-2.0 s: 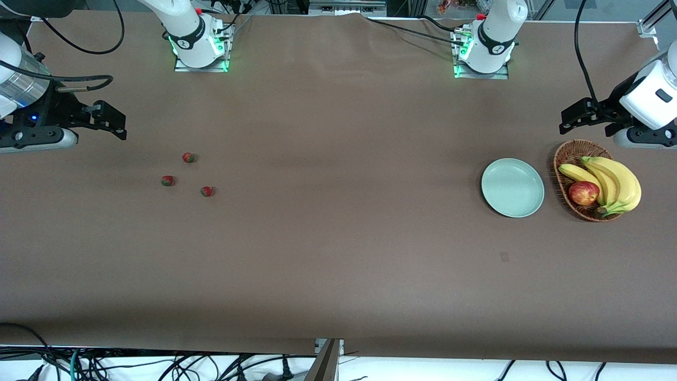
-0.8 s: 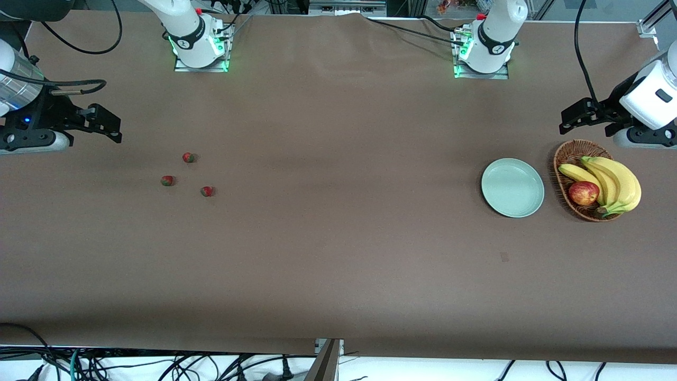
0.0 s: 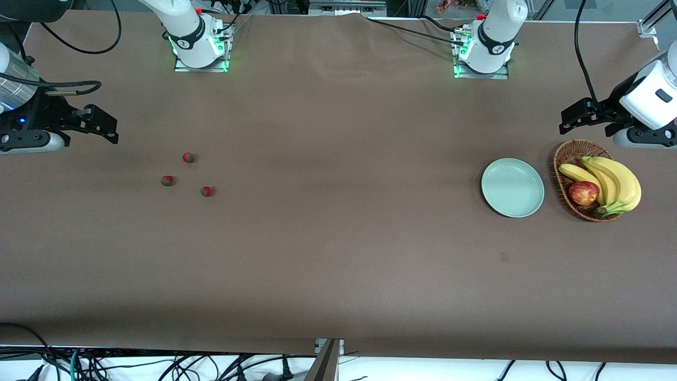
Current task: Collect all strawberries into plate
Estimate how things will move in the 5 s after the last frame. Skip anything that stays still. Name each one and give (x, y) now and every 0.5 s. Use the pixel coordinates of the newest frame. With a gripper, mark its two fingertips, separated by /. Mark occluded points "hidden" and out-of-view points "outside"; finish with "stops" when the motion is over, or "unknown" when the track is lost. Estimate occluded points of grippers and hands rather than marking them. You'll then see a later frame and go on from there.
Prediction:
robot's left gripper: (562, 130)/(604, 132) (562, 130)/(604, 132) (562, 130)/(604, 132) (562, 131)/(604, 133) (563, 131)/(605, 133) (564, 134)/(606, 135) (562, 134)/(604, 136) (562, 135)/(603, 136) (559, 136)/(600, 137) (553, 143)/(593, 145) (540, 155)/(577, 156)
robot's right gripper: (71, 143)/(115, 140) (88, 150)/(130, 146) (151, 178)/(187, 171) (181, 195)/(210, 190) (191, 193)/(215, 189) (199, 193)/(212, 191) (214, 193)/(223, 192) (275, 197)/(284, 198) (358, 188)/(367, 191) (387, 182)/(398, 186) (362, 189)/(385, 198)

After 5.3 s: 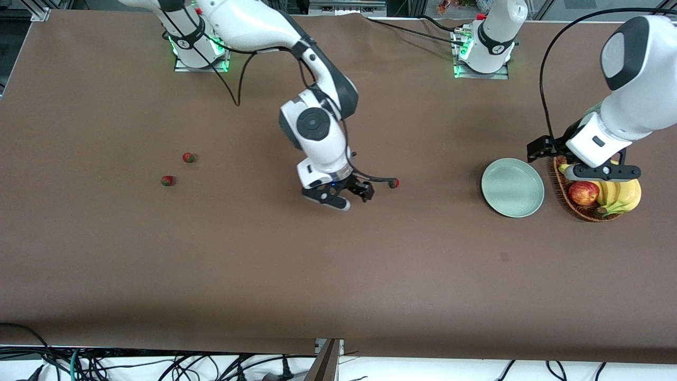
red strawberry: (394, 183) (394, 183) (394, 183) hidden hidden hidden hidden hidden hidden hidden (531, 189)
robot's left gripper: (528, 159)/(565, 161) (461, 168)/(494, 166) (405, 181)/(434, 175) (388, 190)/(414, 184) (382, 186)/(404, 181) (389, 184)/(398, 182) (414, 193)/(424, 190) (501, 191)/(512, 190) (532, 188)/(543, 189) (528, 187)/(538, 189) (525, 187)/(543, 190)
robot's right gripper: (339, 191)/(363, 200) (234, 196)/(262, 196) (175, 167)/(200, 163) (169, 158)/(192, 154) (169, 161)/(189, 158) (170, 159)/(192, 156) (171, 158)/(192, 154) (172, 158)/(191, 155) (174, 158)/(191, 156) stops

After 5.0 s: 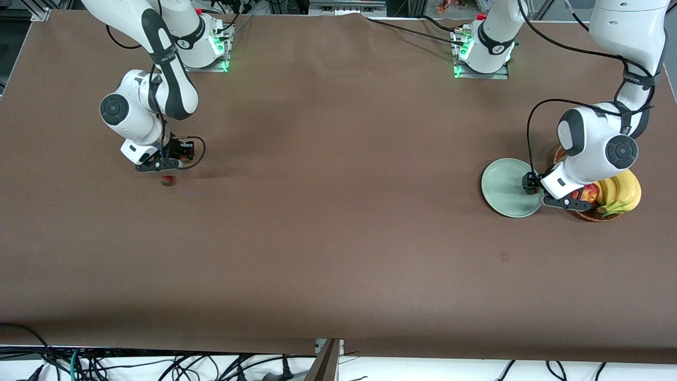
red strawberry: (186, 158) hidden hidden hidden hidden (404, 184) (405, 185) (405, 186) (405, 186) hidden hidden
robot's left gripper: (525, 187)/(544, 190) (534, 184)/(563, 189) (542, 174)/(573, 178) (531, 174)/(564, 177) (532, 174)/(565, 177) (532, 175)/(565, 177) (523, 175)/(556, 176) (472, 174)/(504, 173) (404, 175)/(433, 172) (391, 184)/(417, 179) (394, 184)/(410, 181)
robot's right gripper: (178, 158)/(190, 157) (185, 166)/(195, 165) (206, 179)/(216, 178) (292, 179)/(302, 180) (372, 185)/(381, 188) (391, 177)/(406, 184) (356, 185)/(379, 194) (289, 187)/(316, 193) (194, 196)/(222, 196) (154, 188)/(182, 184) (155, 186)/(177, 182)

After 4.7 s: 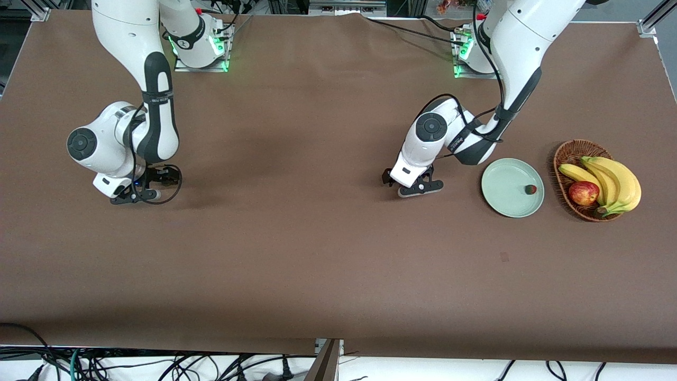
red strawberry: hidden hidden hidden (484, 197) (500, 195) (515, 194) (520, 195) (519, 196) hidden (519, 196) (519, 196)
red strawberry: (167, 181) hidden hidden hidden hidden hidden (395, 205) (410, 220) (419, 214) (420, 212) hidden
robot's left gripper: (390, 184)/(416, 179) (398, 184)/(406, 183) (404, 192)/(413, 190) (477, 191)/(486, 191) (529, 187)/(538, 188) (514, 188)/(524, 189) (512, 188)/(539, 191) (524, 178)/(555, 182) (481, 181)/(512, 181) (412, 199)/(440, 194) (405, 211)/(432, 207)
robot's right gripper: (149, 185)/(175, 181) (159, 186)/(176, 182) (163, 186)/(172, 184) (187, 198)/(196, 196) (264, 201)/(272, 201) (348, 192)/(356, 195) (375, 185)/(388, 193) (337, 193)/(362, 205) (279, 191)/(310, 201) (222, 189)/(255, 197) (155, 180)/(191, 180)

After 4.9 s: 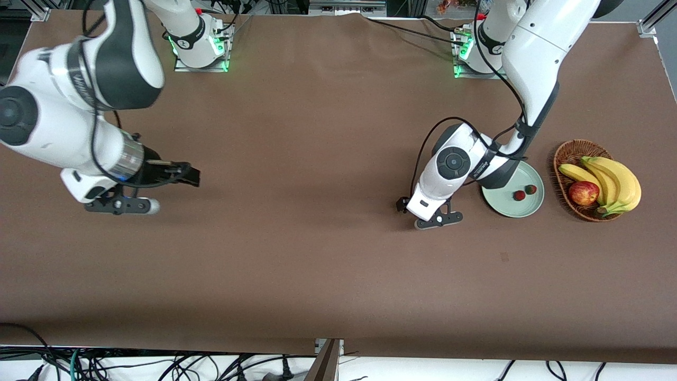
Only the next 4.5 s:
robot's left gripper: (404, 210)/(431, 205) (407, 216)/(433, 211) (414, 217)/(425, 214) (424, 211)/(436, 208) (496, 195)/(508, 195) (494, 191)/(505, 191) (496, 190)/(521, 192) (529, 163)/(564, 166) (552, 133)/(591, 137) (560, 126)/(601, 128)
robot's right gripper: (162, 182)/(198, 183) (113, 160)/(150, 158) (111, 138)/(148, 136) (103, 139)/(142, 136) (96, 139)/(137, 135) (87, 139)/(129, 136) stops

